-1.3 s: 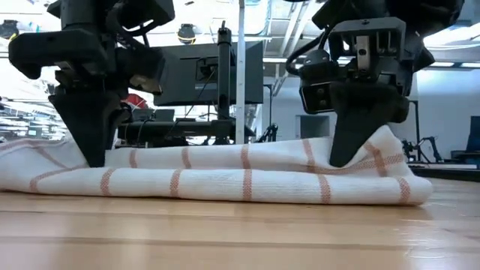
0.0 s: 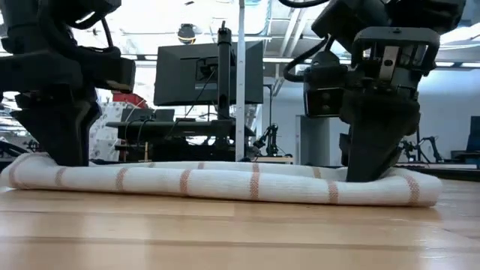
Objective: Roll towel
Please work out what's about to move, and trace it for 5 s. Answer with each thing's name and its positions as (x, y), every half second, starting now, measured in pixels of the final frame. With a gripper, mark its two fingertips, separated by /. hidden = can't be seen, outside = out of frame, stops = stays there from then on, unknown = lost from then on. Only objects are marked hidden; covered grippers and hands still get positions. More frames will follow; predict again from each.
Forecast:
robot's left gripper: (77, 174)/(71, 175) (145, 88)/(142, 79) (182, 19)/(175, 2) (195, 39)/(195, 26) (247, 136)/(253, 138) (254, 175)/(255, 180) (257, 173)/(259, 177) (264, 156)/(265, 157) (266, 178)/(268, 180) stops
robot's right gripper: (358, 187)/(356, 196) (348, 2)/(342, 23) outside (351, 15)/(349, 38) (331, 124)/(349, 136) (330, 168)/(353, 178) (319, 165)/(344, 176) (320, 166)/(345, 177) (320, 167)/(344, 177) (324, 167)/(349, 179) (323, 165)/(349, 179)

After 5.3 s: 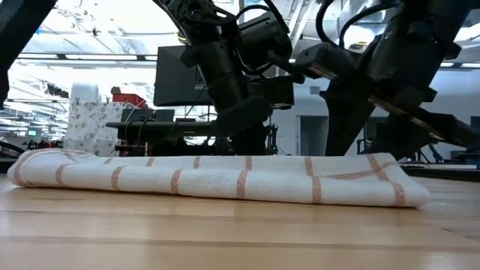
robot's left gripper: (265, 178)/(267, 181) (270, 117)/(270, 115) (248, 33)/(242, 19) outside (22, 106)/outside (49, 161)/(6, 183) (66, 173)/(35, 195) (67, 173)/(35, 196) (68, 173)/(37, 196) (72, 171)/(42, 194) (66, 181)/(51, 195)
robot's right gripper: (329, 168)/(355, 180) (317, 79)/(330, 97) outside/(326, 29) outside/(359, 41) (366, 151)/(340, 144) (354, 149)/(330, 145) (345, 174)/(320, 151) (342, 182)/(324, 157) (347, 203)/(329, 173) (346, 218)/(328, 182) (346, 220)/(336, 200)

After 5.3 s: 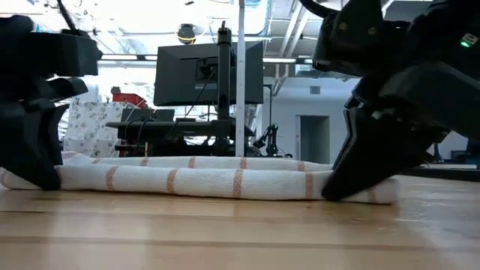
white towel with red stripes: (203, 178) (229, 183) (240, 150) (241, 173) (243, 174) (244, 174) (244, 173) (244, 173) (244, 174) (247, 173) (285, 177)
robot's left gripper: (43, 195)/(42, 196) outside outside (28, 165)/(28, 165) (48, 159)/(42, 157) (93, 109)/(83, 104) (49, 107)/(34, 102) (59, 136)/(36, 128) (47, 149)/(16, 140) (73, 121)/(73, 121) (133, 145)/(133, 145)
robot's right gripper: (338, 213)/(337, 211) outside (450, 74)/(450, 74) (436, 175)/(436, 175) (444, 161)/(442, 185) (402, 45)/(395, 89) (434, 35)/(418, 79) (445, 108)/(423, 159) (452, 124)/(430, 176) (445, 140)/(445, 141) (425, 187)/(425, 188)

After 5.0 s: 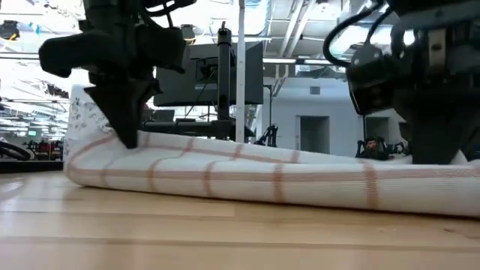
white towel with red stripes: (285, 177) (285, 173) (285, 175) (285, 174) (268, 171) (251, 168) stops
robot's left gripper: (133, 145)/(133, 145) (146, 124)/(139, 124) (118, 118)/(103, 109) (150, 166)/(146, 160) (153, 173)/(153, 171) (168, 73)/(167, 67) (130, 5)/(129, 2) (123, 10)/(123, 7) (128, 21)/(128, 19) outside outside
robot's right gripper: (425, 187)/(425, 188) (403, 119)/(410, 147) (347, 56)/(352, 102) (406, 190)/(407, 205) (367, 170)/(367, 174) (340, 67)/(339, 80) outside (368, 60)/(367, 63) (380, 80)/(377, 82) (377, 84)/(376, 85) (376, 78)/(374, 80)

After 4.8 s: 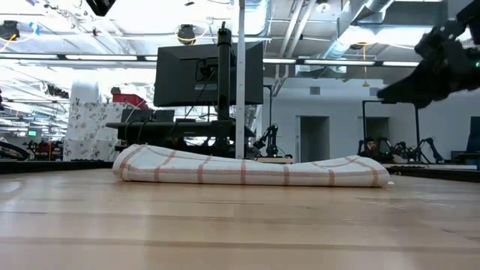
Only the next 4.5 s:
robot's left gripper: outside outside outside (146, 39)/(145, 37) (97, 63)/(94, 61) (109, 58)/(107, 56) stops
robot's right gripper: (378, 95)/(377, 96) (376, 84)/(374, 87) (375, 95)/(373, 97) stops

